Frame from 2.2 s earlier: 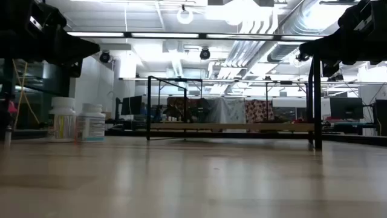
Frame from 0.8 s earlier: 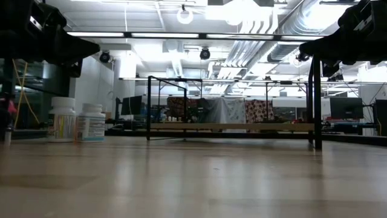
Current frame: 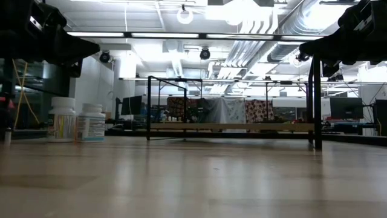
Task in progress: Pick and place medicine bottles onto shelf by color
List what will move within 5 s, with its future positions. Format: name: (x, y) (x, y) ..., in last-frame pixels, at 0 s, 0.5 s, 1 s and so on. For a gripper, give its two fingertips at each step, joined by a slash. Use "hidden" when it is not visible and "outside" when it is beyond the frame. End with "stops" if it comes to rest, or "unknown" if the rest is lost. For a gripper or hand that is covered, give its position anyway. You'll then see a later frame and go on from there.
robot's left gripper: (101, 49)/(101, 48) (101, 49)/(101, 48) (101, 49)/(101, 48) (101, 49)/(101, 48) (101, 48)/(101, 48) (101, 48)/(101, 48) (101, 48)/(101, 48) (101, 46)/(101, 45) (103, 45)/(102, 42) (104, 48)/(99, 35) (94, 66)/(97, 52)

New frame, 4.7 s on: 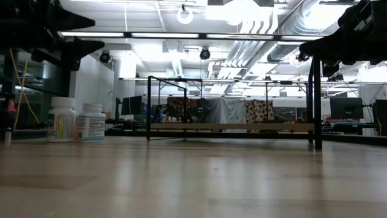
white bottle with multicolored label: (62, 120) (62, 120) (62, 119) (66, 120) (73, 120) (73, 120) (73, 120) (71, 106) (106, 68) (169, 64) (211, 92)
white bottle with blue label: (91, 123) (91, 123) (91, 123) (97, 123) (105, 124) stops
robot's left gripper: (105, 44)/(98, 25) (85, 72)/(93, 60) (61, 95)/(68, 91) (63, 103)/(71, 102) (63, 103)/(72, 102) (71, 105)/(80, 102) (75, 109)/(82, 108) (72, 106)/(76, 104) (105, 47)/(110, 40) (173, 55)/(179, 52) (203, 89)/(213, 87)

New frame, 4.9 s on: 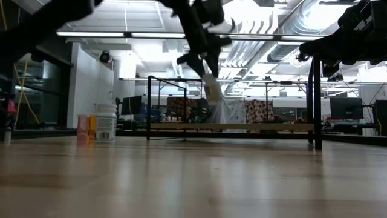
white bottle with multicolored label: (212, 90) (207, 100) (202, 109) stops
robot's left gripper: (205, 80)/(214, 78) (193, 97)/(203, 97) (194, 99)/(204, 98) (193, 99)/(203, 98) (192, 100)/(204, 99) (195, 85)/(208, 83) (200, 28)/(211, 24) (183, 26)/(191, 16) (128, 67)/(134, 57) (114, 87)/(121, 81) (114, 86)/(121, 81)

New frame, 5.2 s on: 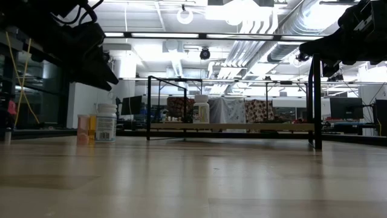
white bottle with blue label: (105, 124) (105, 124) (105, 124) (105, 124) (105, 124) (112, 116) (158, 65) (190, 94) (189, 100) (188, 105) (187, 109)
robot's left gripper: (112, 89)/(119, 84) (111, 92)/(118, 88) (114, 104)/(123, 102) (111, 114)/(122, 110) (112, 115)/(121, 111) (121, 105)/(126, 101) (165, 56)/(170, 50) (193, 85)/(199, 84) (193, 95)/(199, 94) stops

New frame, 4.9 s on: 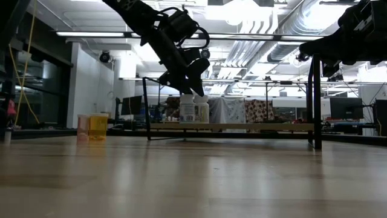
robot's left gripper: (191, 94)/(200, 94) (201, 65)/(209, 60) (171, 30)/(171, 20) outside outside outside outside outside outside (130, 0)/outside (130, 1)/outside
robot's right gripper: (299, 49)/(299, 49) (299, 49)/(299, 49) (299, 49)/(299, 49) (299, 49)/(299, 49) outside outside outside/(282, 3) outside outside outside outside

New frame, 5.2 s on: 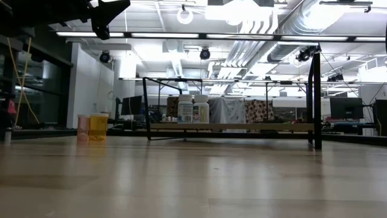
large white bottle: hidden hidden hidden hidden hidden (283, 3) (274, 45) (271, 86) (271, 93) (276, 93) (294, 93)
robot's right gripper: outside outside outside outside outside outside (276, 23)/(286, 30) (271, 67)/(279, 68) (270, 76)/(278, 77) (274, 67)/(282, 69) (293, 72)/(300, 74)

